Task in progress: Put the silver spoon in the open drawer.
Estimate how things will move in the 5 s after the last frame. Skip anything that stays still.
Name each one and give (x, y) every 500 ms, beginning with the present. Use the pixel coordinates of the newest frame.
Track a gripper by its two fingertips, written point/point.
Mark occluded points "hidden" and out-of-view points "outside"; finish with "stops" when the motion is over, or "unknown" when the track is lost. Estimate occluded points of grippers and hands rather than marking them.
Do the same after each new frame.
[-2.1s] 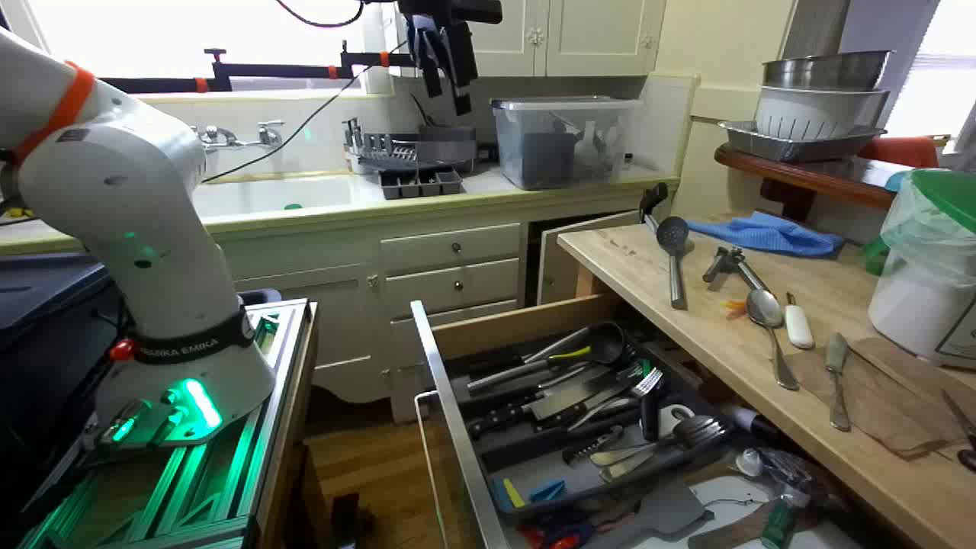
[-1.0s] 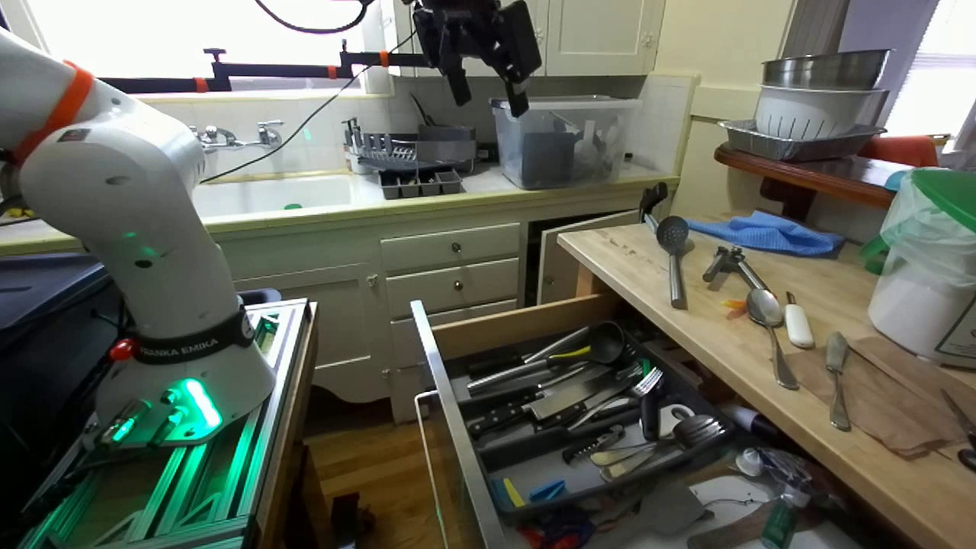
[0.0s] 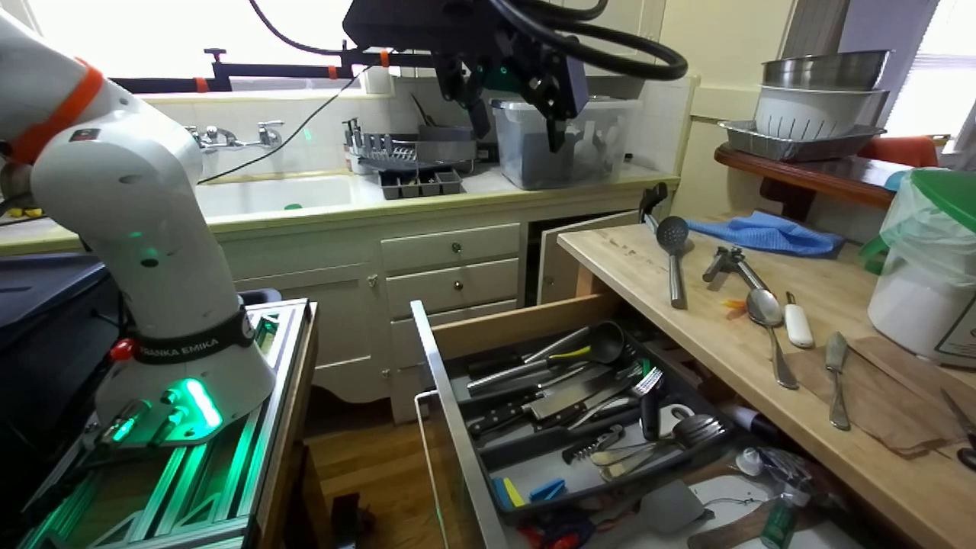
gripper: (556, 150)/(486, 138) (556, 150)/(486, 138) (556, 150)/(486, 138) (557, 152)/(488, 139) (617, 172)/(540, 158) (683, 190)/(611, 178) (742, 237)/(666, 223) (755, 265)/(679, 247) (767, 271)/(691, 253) (780, 292)/(708, 274) (788, 307)/(718, 292)

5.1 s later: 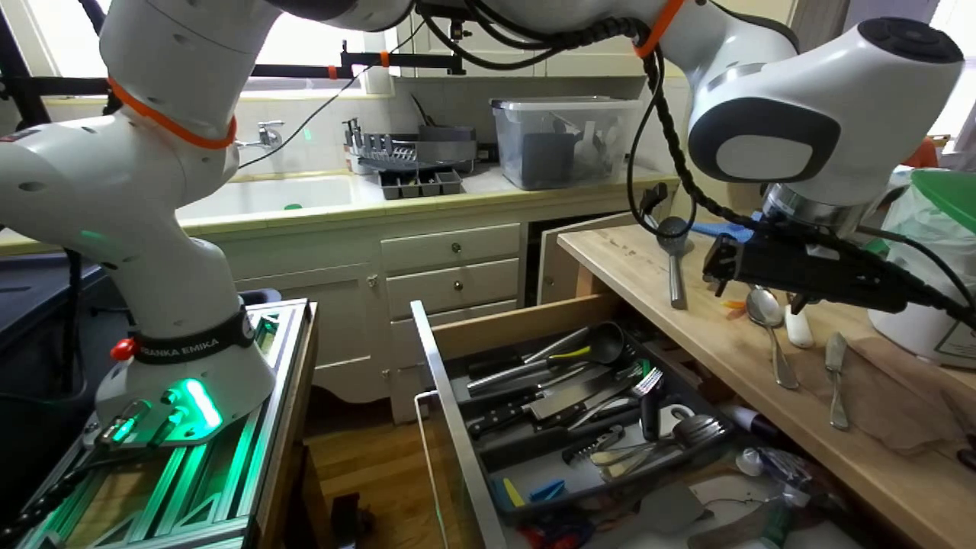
gripper: (790, 311)/(720, 295) (795, 324)/(726, 309) (796, 331)/(729, 318) (788, 336)/(735, 325) (775, 338)/(728, 327) (776, 339)/(729, 328) (774, 341)/(732, 332) (783, 342)/(736, 333) (789, 346)/(740, 338) (781, 348)/(739, 341) (765, 343)/(749, 341)

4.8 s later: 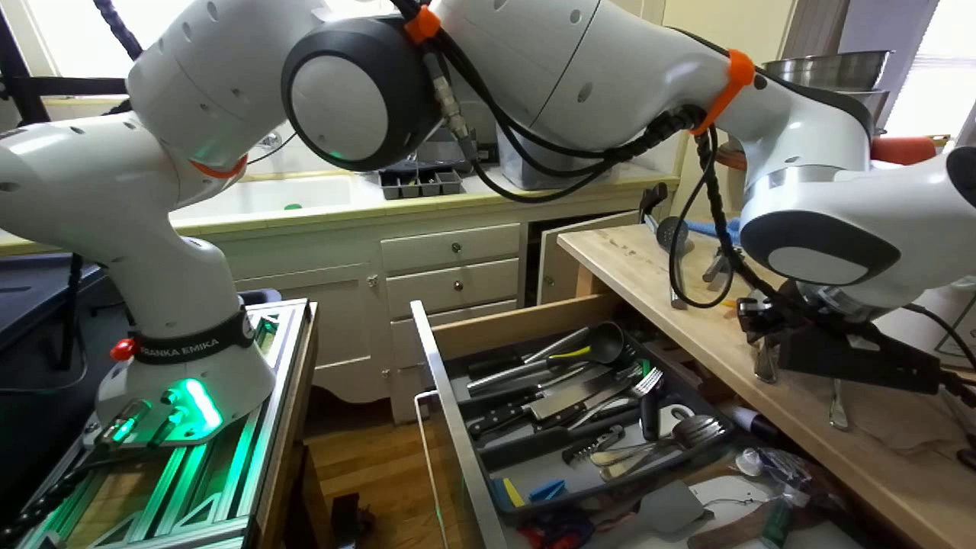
silver spoon: (761, 334) (756, 331) (767, 332) (757, 311) (748, 289) (736, 274) (701, 276) (651, 299) (608, 338) (598, 388) (606, 418)
gripper: (768, 344)/(748, 341) (760, 341)/(752, 340) (772, 344)/(763, 342) (757, 317)/(748, 312) (763, 284)/(754, 278) (759, 284)/(749, 278) (725, 286)/(716, 281) (671, 284)/(664, 279) (613, 334)/(607, 327) (589, 365)/(584, 358) (581, 408)/(577, 400)

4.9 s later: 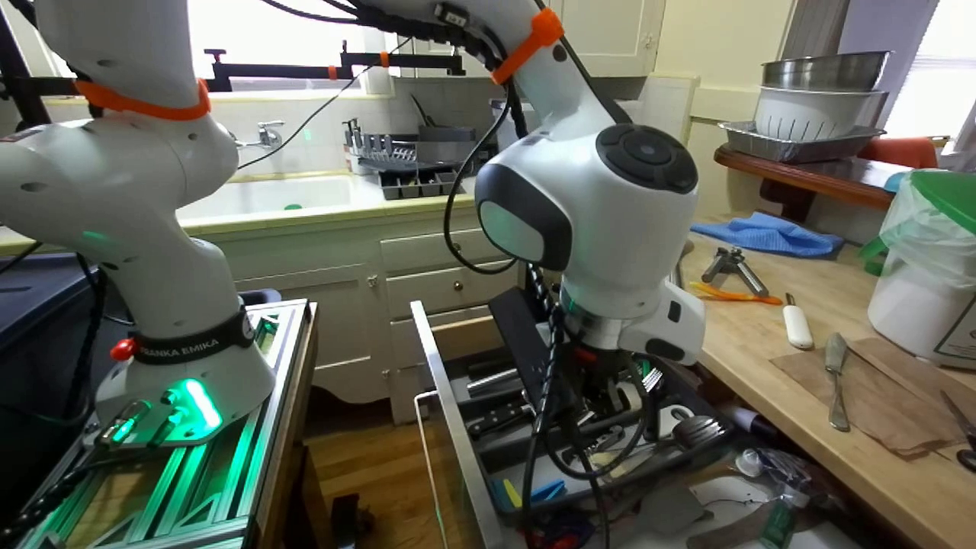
silver spoon: (601, 418) (640, 420) (663, 426) (660, 438) stops
gripper: (580, 401)/(575, 393) (629, 435)/(623, 427) (661, 428)/(655, 421) (658, 422)/(652, 415) (654, 421)/(649, 415) (655, 443)/(649, 436) (651, 448)/(646, 441) (650, 449)/(645, 443) (650, 451)/(644, 444) (672, 452)/(647, 423) (669, 366)/(627, 323)

